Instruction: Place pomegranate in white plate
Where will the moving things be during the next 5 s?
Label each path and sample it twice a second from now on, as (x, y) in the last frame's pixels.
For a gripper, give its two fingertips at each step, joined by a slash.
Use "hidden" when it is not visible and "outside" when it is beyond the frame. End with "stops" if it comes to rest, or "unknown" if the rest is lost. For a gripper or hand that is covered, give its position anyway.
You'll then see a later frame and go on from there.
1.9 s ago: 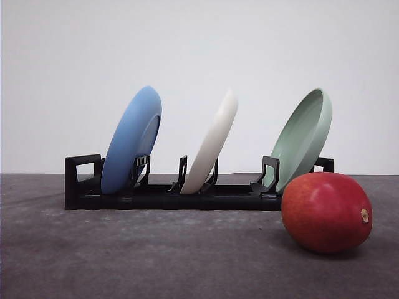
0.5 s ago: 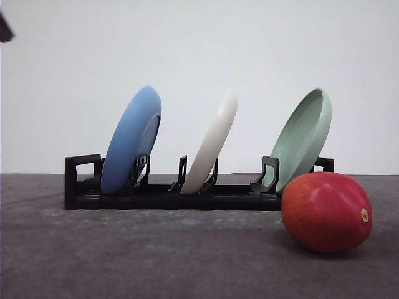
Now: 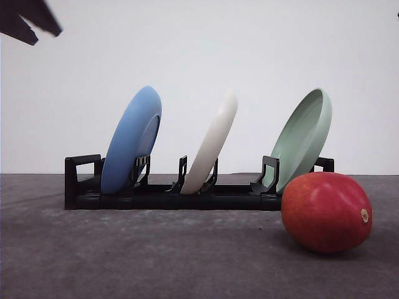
white plate: (209, 142) (209, 142) (209, 142) (209, 142) (209, 142) (209, 140) (204, 122) (195, 83) (185, 43) (133, 63) (133, 130)
left gripper: (59, 33)/(35, 43) (120, 0)/(92, 14) (217, 54)/(181, 62) (226, 87)/(192, 91) (234, 121)/(204, 120) (233, 130)/(208, 127) (228, 127)/(208, 123) outside outside (144, 12)/(126, 11) (140, 123)/(133, 109)

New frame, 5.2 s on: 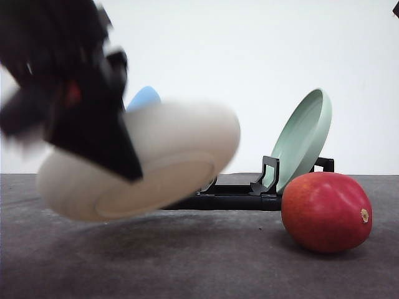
white plate: (138, 160) (165, 205) (165, 236) stops
red pomegranate: (327, 212) (327, 212) (327, 212) (327, 212) (327, 212) (327, 212) (327, 212) (327, 212) (297, 211) (243, 208) (188, 205)
left gripper: (138, 179)/(137, 159) (150, 235)/(150, 211) (158, 260)/(165, 214) (172, 171)/(146, 168) (81, 82)/(46, 99) (25, 69)/(0, 85) stops
right gripper: (395, 14)/(398, 37) (395, 14)/(398, 37) (395, 14)/(398, 37) (395, 14)/(398, 37) (388, 25)/(398, 48) (350, 81)/(387, 105) (304, 155)/(365, 172) (291, 199)/(365, 205) (260, 208)/(335, 207) (207, 207)/(279, 201) (153, 205)/(224, 196)

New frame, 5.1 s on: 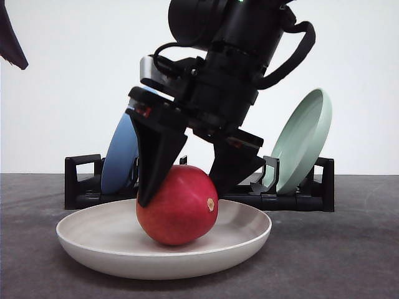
left gripper: (25, 68)/(0, 84) (25, 68)/(0, 84) (25, 68)/(0, 84) (20, 70)/(0, 84) (10, 74)/(0, 84) (4, 77)/(0, 82) outside outside outside outside outside
right gripper: (143, 205)/(213, 194) (139, 177)/(204, 175) (172, 126)/(231, 138) (239, 111)/(285, 124) (313, 127)/(341, 135) (345, 132)/(358, 136) (346, 130)/(353, 132) stops

